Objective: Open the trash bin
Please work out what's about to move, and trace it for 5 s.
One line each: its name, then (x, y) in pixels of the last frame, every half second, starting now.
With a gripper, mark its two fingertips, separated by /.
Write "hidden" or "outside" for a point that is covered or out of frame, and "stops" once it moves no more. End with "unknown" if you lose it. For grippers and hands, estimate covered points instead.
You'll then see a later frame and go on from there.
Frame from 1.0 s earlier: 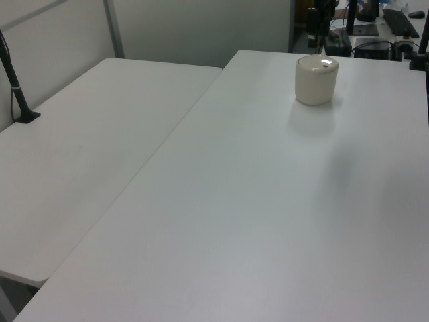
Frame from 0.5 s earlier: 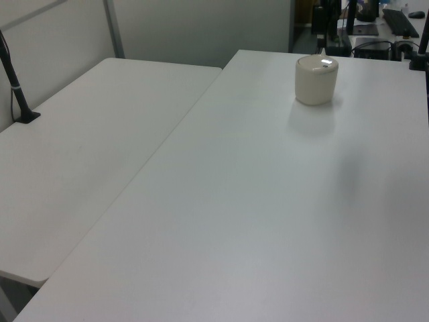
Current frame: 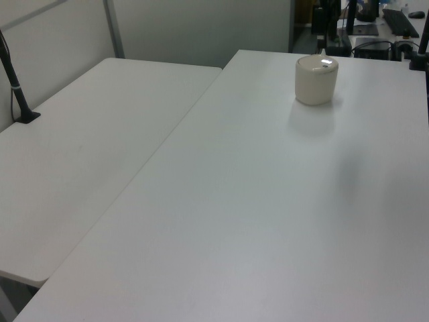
gripper: (332, 37)/(322, 48) (331, 38)/(322, 50) (330, 42)/(322, 51) (324, 43)/(318, 50) (317, 41)/(317, 41) (323, 46)/(323, 46) (324, 58)/(324, 58) (324, 65)/(324, 65) (320, 57)/(320, 57) (311, 49)/(306, 51) (321, 50)/(313, 59)

